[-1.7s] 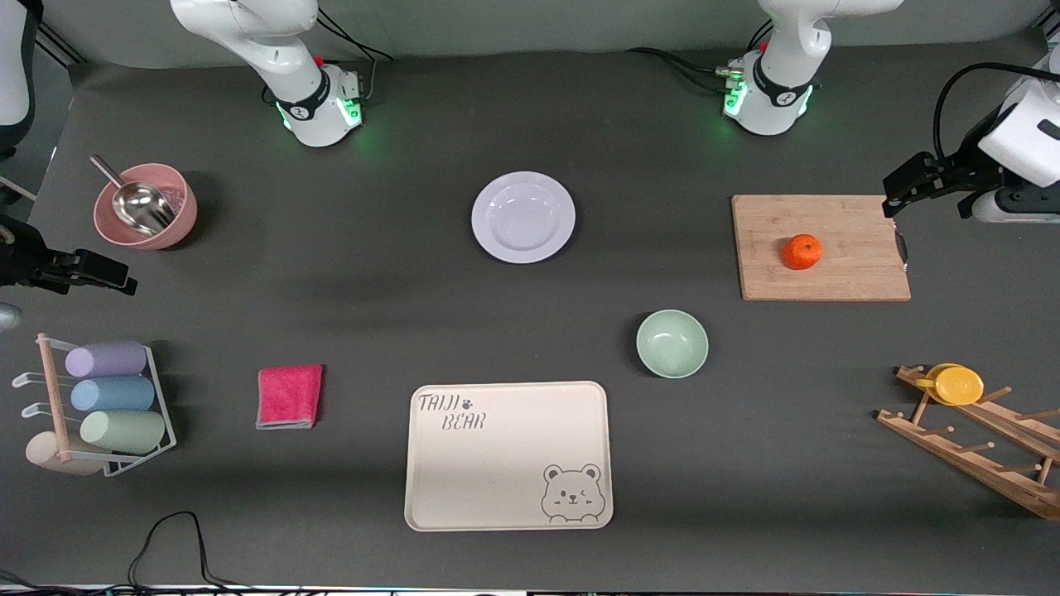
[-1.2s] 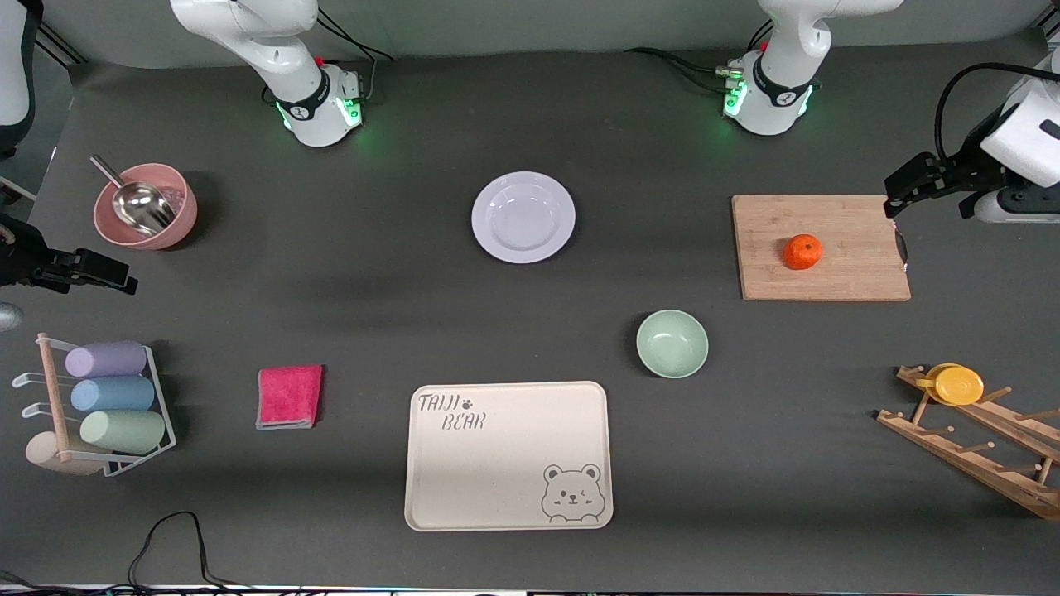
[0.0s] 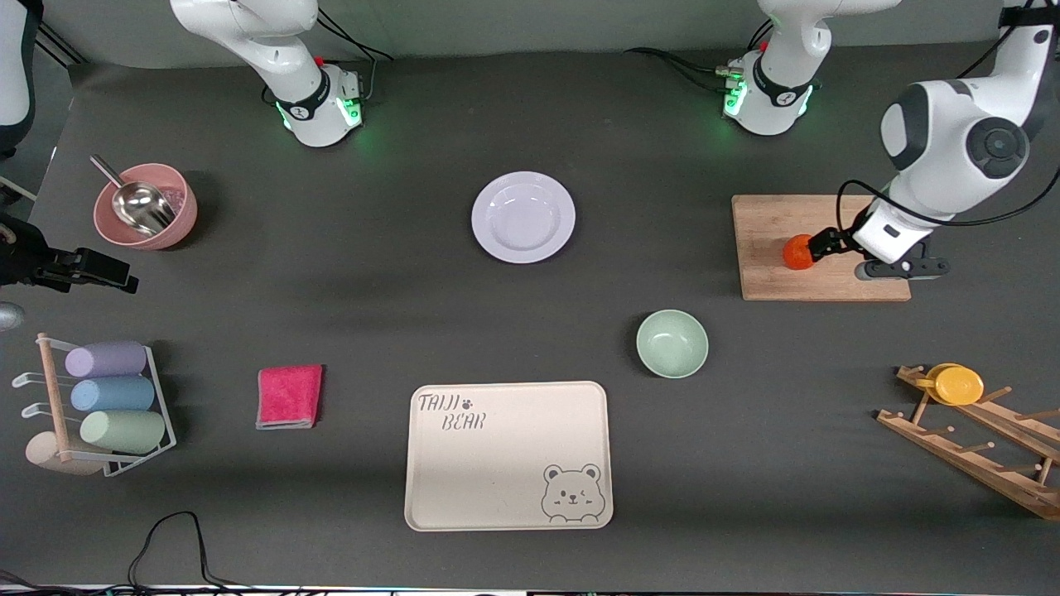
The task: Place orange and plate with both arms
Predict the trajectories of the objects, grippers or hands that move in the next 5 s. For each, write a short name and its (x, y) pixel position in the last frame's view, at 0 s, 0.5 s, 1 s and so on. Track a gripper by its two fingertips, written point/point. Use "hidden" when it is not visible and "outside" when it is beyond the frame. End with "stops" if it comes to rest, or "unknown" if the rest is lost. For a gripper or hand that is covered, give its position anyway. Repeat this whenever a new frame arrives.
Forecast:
orange: (802, 252) (800, 252) (799, 253) (797, 254) (781, 251) (710, 220) (604, 202) (542, 215) (530, 221) stops
robot's left gripper: (815, 257)/(863, 255) (793, 247)/(837, 245) (780, 254)/(823, 253) (782, 254)/(813, 252) (767, 253)/(798, 252) (696, 216)/(732, 212) (574, 198)/(611, 189) (522, 220)/(554, 210) (514, 228)/(543, 218) (511, 227)/(541, 215) (524, 243)/(567, 231)
robot's right gripper: (72, 286)/(132, 287) (72, 285)/(133, 286) (72, 285)/(133, 286) (72, 285)/(133, 286) (72, 285)/(133, 286) (72, 285)/(133, 287) (72, 285)/(132, 287) (72, 285)/(132, 286) (72, 285)/(132, 286) (72, 284)/(133, 286) (83, 242)/(141, 244)

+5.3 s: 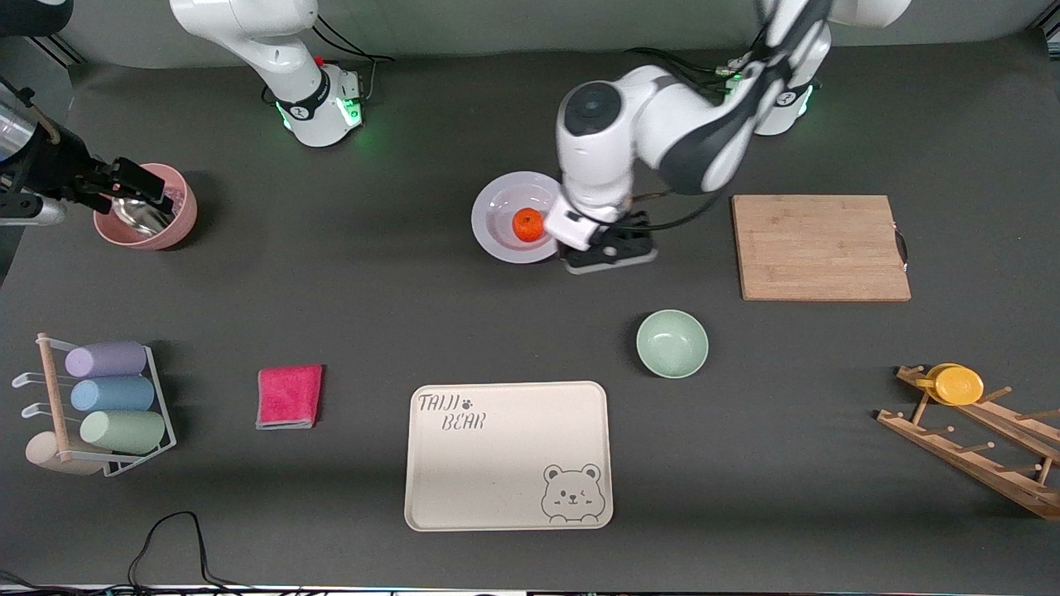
robot's left gripper: (582, 264)/(632, 255) (780, 285)/(842, 280) (871, 269)/(936, 263) (893, 255)/(958, 252) (891, 251)/(956, 249) (885, 249)/(949, 247) (883, 249)/(947, 247) (873, 253)/(936, 252) stops
robot's right gripper: (114, 208)/(170, 208) (237, 217)/(272, 210) (342, 233)/(363, 217) (395, 261)/(404, 242) (441, 257)/(449, 240) (453, 239)/(462, 225) (466, 229)/(474, 219) (472, 227)/(476, 222) (472, 227)/(477, 222) (478, 225)/(482, 218) (482, 225)/(487, 217)

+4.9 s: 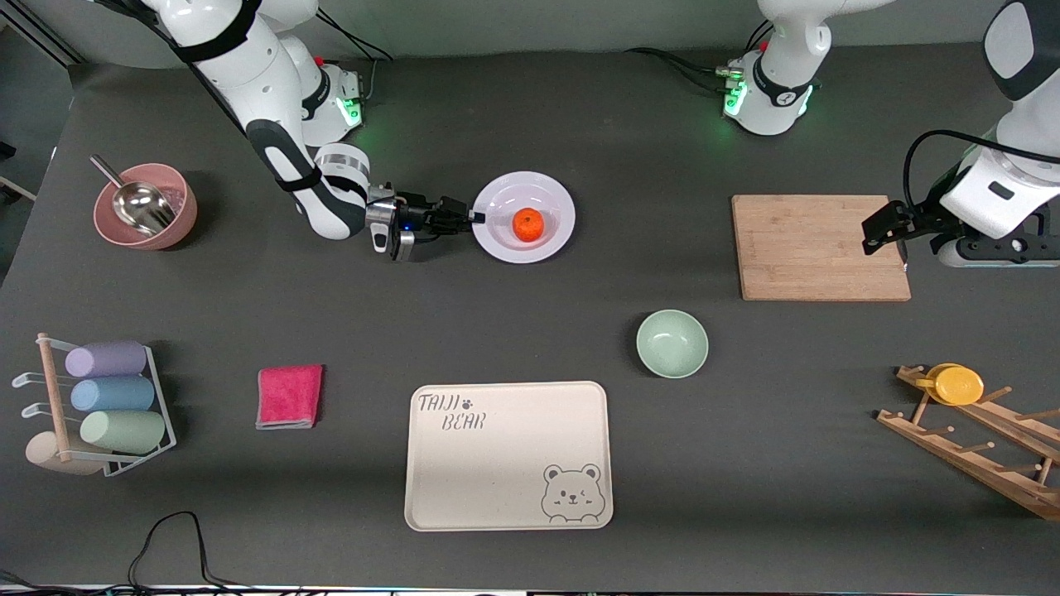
orange: (528, 223) (527, 233) (525, 243) (521, 243) (504, 231) (481, 281) (485, 404) (498, 463) stops
pale lavender plate: (523, 217) (523, 226) (522, 234) (516, 235) (499, 223) (476, 271) (480, 391) (494, 450) (497, 455) stops
robot's right gripper: (482, 225)/(486, 217) (485, 222)/(486, 220) (483, 230)/(483, 229) (471, 234)/(471, 233) (445, 207)/(445, 206) (421, 272)/(421, 271) (423, 395)/(423, 395) (440, 450)/(440, 450) (446, 452)/(446, 452) (456, 452)/(456, 452) (456, 451)/(457, 451)

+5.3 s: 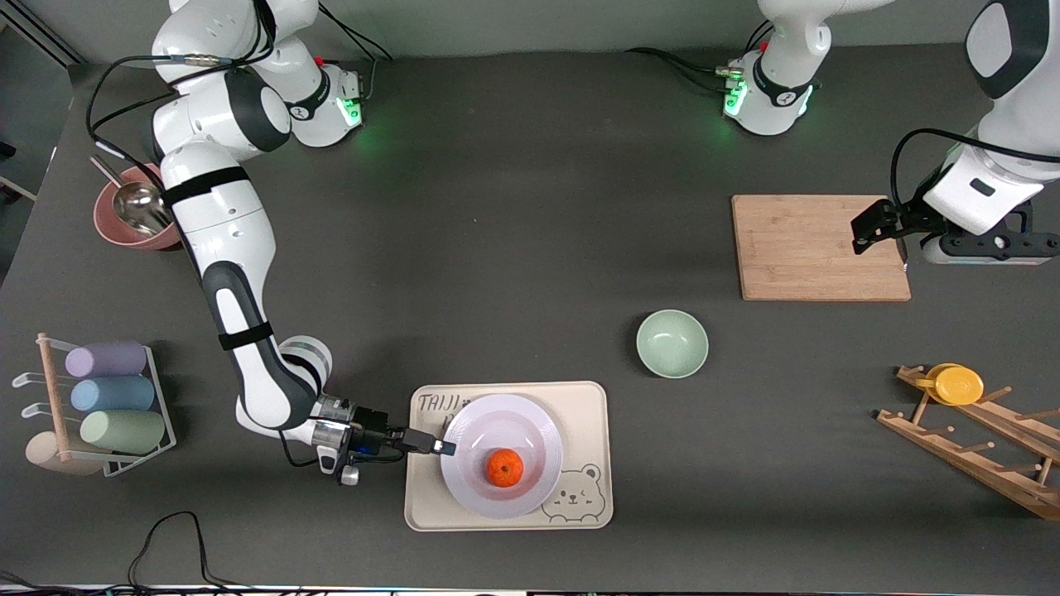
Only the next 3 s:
robot's left gripper: (858, 249)/(921, 249) (859, 248)/(922, 248) (859, 248)/(922, 248) (863, 246)/(928, 246) (870, 222)/(938, 221) (874, 205)/(944, 205) (875, 201)/(944, 201)
robot's right gripper: (455, 451)/(457, 450) (450, 451)/(454, 449) (419, 456)/(424, 454) (351, 434)/(361, 434) (241, 363)/(274, 356) (135, 301)/(186, 296) (75, 275)/(135, 272)

